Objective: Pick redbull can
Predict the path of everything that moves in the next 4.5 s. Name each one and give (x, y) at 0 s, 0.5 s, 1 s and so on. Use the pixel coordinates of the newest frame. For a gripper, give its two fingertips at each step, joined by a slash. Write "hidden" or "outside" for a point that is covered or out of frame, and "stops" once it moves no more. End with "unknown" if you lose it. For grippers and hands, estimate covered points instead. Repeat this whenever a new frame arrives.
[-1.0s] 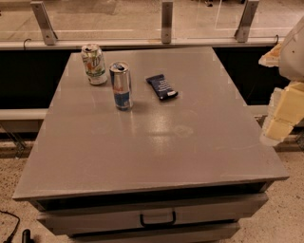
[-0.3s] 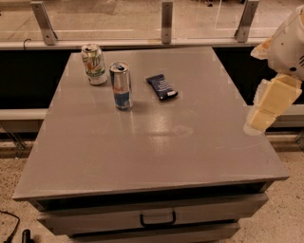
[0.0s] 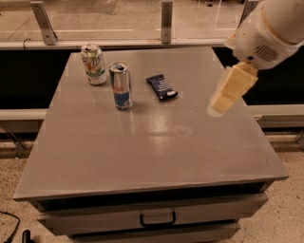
Red Bull can: (122, 86) (122, 86) (122, 86) (122, 86) (122, 86) (122, 86) (122, 86) (120, 78) (120, 68) (121, 53)
robot gripper: (213, 112)/(227, 44) (176, 104)/(196, 46) (144, 97)/(167, 48) (126, 95)/(150, 50) (114, 94)/(137, 52) (110, 93)/(129, 58) (110, 88)/(120, 69) (109, 77)/(118, 60) (109, 64)/(119, 47) (110, 49)/(120, 30)

